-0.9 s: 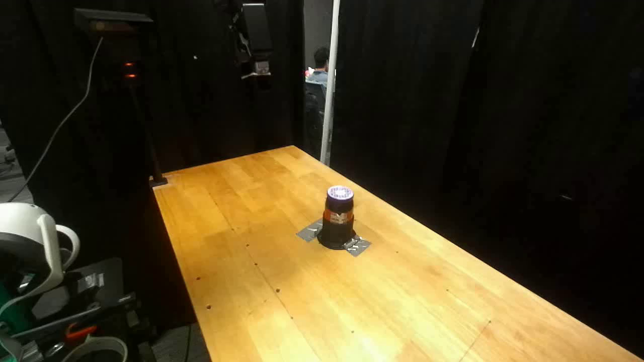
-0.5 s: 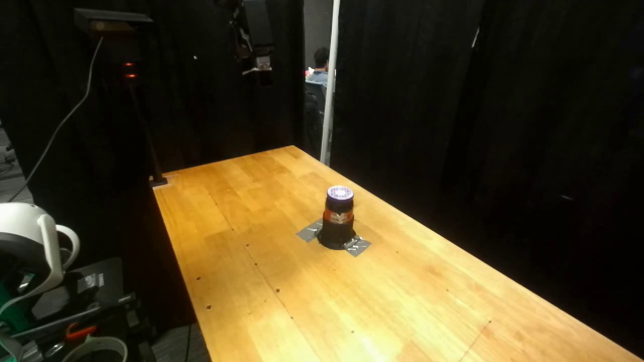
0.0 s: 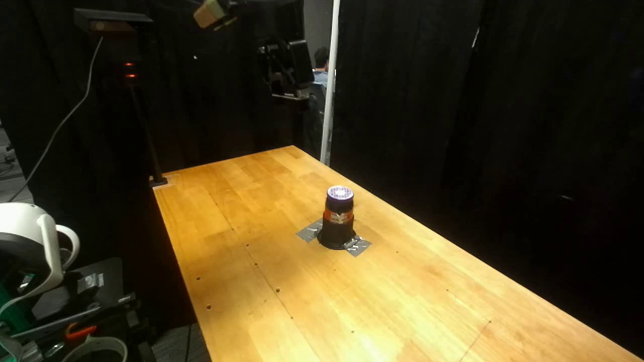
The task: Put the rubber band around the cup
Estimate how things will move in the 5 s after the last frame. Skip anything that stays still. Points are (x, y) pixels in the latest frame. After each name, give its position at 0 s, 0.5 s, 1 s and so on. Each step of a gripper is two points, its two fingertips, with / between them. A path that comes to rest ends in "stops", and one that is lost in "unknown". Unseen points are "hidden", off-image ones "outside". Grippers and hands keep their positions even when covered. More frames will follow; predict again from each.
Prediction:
thin rubber band: (290, 97) (329, 144) (339, 171) (346, 183) (345, 191) (342, 195) (334, 197) (329, 199) (328, 204) (334, 205) (338, 205)
gripper: (305, 111)/(284, 105) (345, 160)/(319, 149) (352, 185)/(327, 171) (357, 196)/(333, 182) (359, 206)/(334, 192) (353, 208)/(328, 193) (342, 212)/(317, 197) (328, 215)/(304, 200) (320, 217)/(299, 204) (317, 216)/(310, 212) (324, 211)/(319, 208)

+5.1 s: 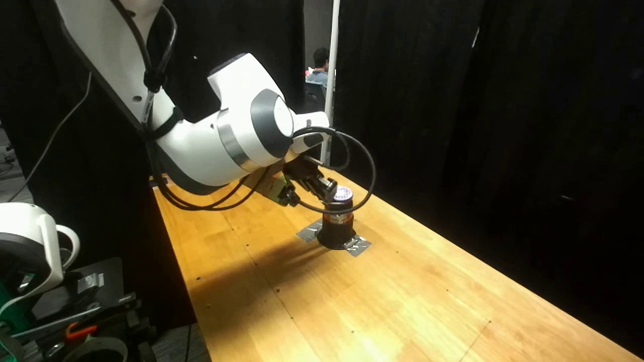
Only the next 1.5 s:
gripper: (330, 204)/(324, 201) (331, 185)/(325, 182) (304, 197)/(298, 193) (309, 205)/(287, 197)

